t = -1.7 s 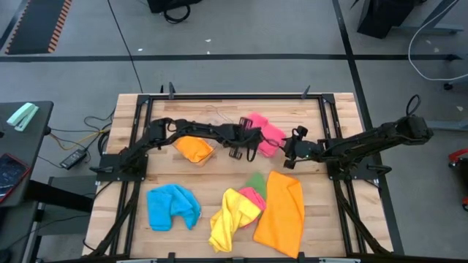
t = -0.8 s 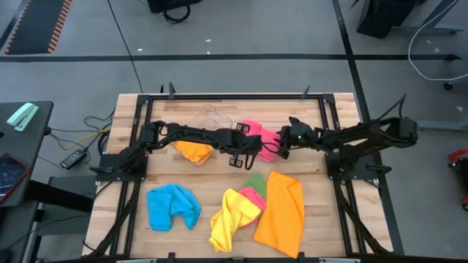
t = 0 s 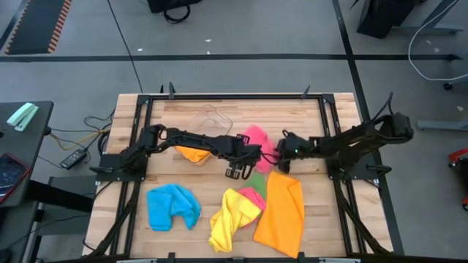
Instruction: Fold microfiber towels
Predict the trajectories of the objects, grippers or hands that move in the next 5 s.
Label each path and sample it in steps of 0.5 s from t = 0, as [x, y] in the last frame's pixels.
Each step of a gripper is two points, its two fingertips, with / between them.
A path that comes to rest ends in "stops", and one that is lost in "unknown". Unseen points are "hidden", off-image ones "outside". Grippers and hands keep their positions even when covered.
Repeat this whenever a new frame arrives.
pink microfiber towel: [259, 148] [259, 151] [260, 153] [260, 153] [261, 154] [264, 156] [268, 160] [273, 164] [274, 161] stops
robot's left gripper: [243, 155]/[241, 162] [239, 161]/[237, 167] [238, 166]/[236, 171] [237, 166]/[235, 171] [237, 166]/[235, 171] [238, 170]/[237, 174] [242, 180]/[241, 184] [241, 186]/[240, 188] stops
robot's right gripper: [274, 158]/[275, 152] [274, 164]/[274, 156] [278, 168]/[275, 159] [279, 169]/[276, 158] [279, 170]/[275, 160] [275, 167]/[274, 166] [281, 173]/[281, 172] [283, 176]/[283, 176] [279, 157]/[279, 157] [278, 154]/[278, 150] [275, 150]/[275, 142]

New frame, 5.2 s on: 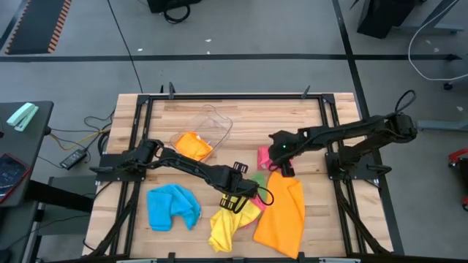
robot's left gripper: [239, 186]/[239, 188] [239, 186]/[238, 188] [239, 186]/[238, 187] [238, 186]/[237, 187] [238, 186]/[237, 187] [237, 186]/[236, 187] [232, 185]/[232, 186] [232, 185]/[232, 186] [236, 183]/[236, 184] [259, 163]/[258, 167] [262, 159]/[261, 163]
robot's right gripper: [271, 165]/[269, 158] [277, 171]/[275, 165] [266, 160]/[266, 154] [264, 151]/[265, 145] [271, 144]/[273, 135] [276, 153]/[278, 143] [276, 158]/[276, 156] [277, 155]/[277, 155] [277, 159]/[277, 159] [277, 158]/[277, 158] [278, 161]/[278, 161]

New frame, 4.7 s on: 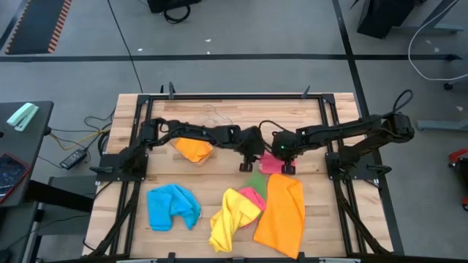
pink microfiber towel: [277, 162] [277, 163] [277, 163] [276, 163] [275, 163] [271, 161] [260, 156] [239, 148] [197, 159] [190, 162] [196, 160]
robot's left gripper: [261, 155]/[260, 160] [263, 158]/[262, 163] [268, 150]/[266, 162] [269, 152]/[268, 166] [267, 155]/[267, 161] [266, 158]/[266, 159] [255, 156]/[255, 157] [239, 147]/[239, 148] [194, 160]/[194, 161] [183, 146]/[183, 147] [197, 154]/[197, 154]
robot's right gripper: [278, 159]/[278, 159] [278, 162]/[278, 162] [277, 161]/[277, 161] [275, 160]/[275, 160] [272, 160]/[272, 160] [273, 158]/[273, 152] [281, 152]/[282, 144] stops

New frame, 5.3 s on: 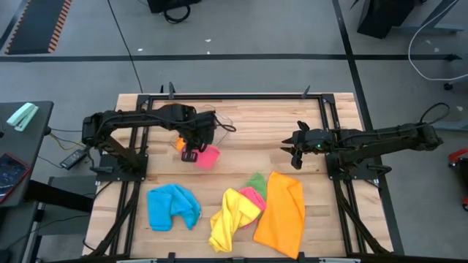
pink microfiber towel: [203, 155] [196, 150] [191, 148] [190, 148] [190, 147] [190, 146] [190, 149] [189, 156] stops
clear plastic container: [202, 135] [202, 135] [202, 135] [202, 135] [202, 135] [202, 135] [201, 138] [200, 145] stops
small folded orange towel: [193, 147] [193, 147] [193, 147] [193, 147] [193, 147] [193, 147] [193, 147] hidden hidden [190, 157] [190, 157]
robot's left gripper: [200, 147]/[200, 147] [189, 141]/[189, 142] [190, 136]/[190, 136] [190, 143]/[189, 144] [194, 134]/[189, 142] [198, 141]/[196, 148] [202, 149]/[200, 155] [199, 164]/[197, 167] [198, 152]/[197, 158] [235, 156]/[234, 162] [250, 158]/[250, 161]
robot's right gripper: [280, 148]/[282, 142] [280, 148]/[282, 142] [279, 149]/[281, 143] [278, 150]/[279, 144] [278, 150]/[279, 144] [278, 150]/[279, 144] [278, 151]/[279, 146] [278, 151]/[279, 146] [278, 151]/[279, 146] [276, 151]/[277, 145] [268, 138]/[268, 131]

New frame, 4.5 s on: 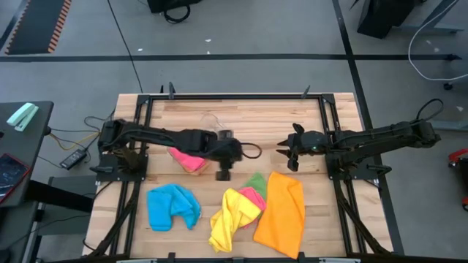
large orange microfiber towel: [282, 214] [282, 214] [282, 214] [282, 214] [282, 214] [282, 214] [282, 214] [282, 214] [282, 207] [285, 189] [287, 172]
robot's left gripper: [235, 156]/[234, 162] [250, 158]/[250, 161] [242, 163]/[242, 163] [249, 159]/[249, 160] [249, 155]/[249, 156] stops
robot's right gripper: [276, 151]/[277, 145] [268, 138]/[268, 131] [259, 148]/[259, 141] [255, 153]/[254, 145] [253, 153]/[252, 146] [252, 154]/[251, 147] [261, 168]/[261, 161] [287, 182]/[288, 176] [287, 187]/[288, 178] [289, 188]/[290, 180] [286, 146]/[288, 139]

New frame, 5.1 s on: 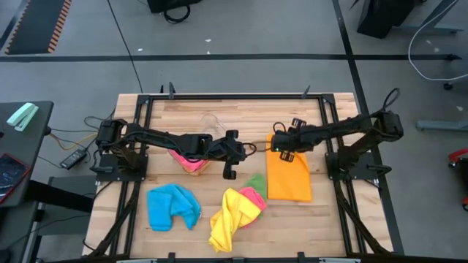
robot's right gripper: [287, 142]/[290, 135] [290, 149]/[292, 142] [299, 144]/[303, 138] [282, 154]/[285, 148] [291, 147]/[294, 143] [301, 142]/[304, 138] [288, 139]/[291, 134] [288, 143]/[291, 136] [292, 144]/[295, 138] [294, 143]/[297, 138] [302, 140]/[302, 140]

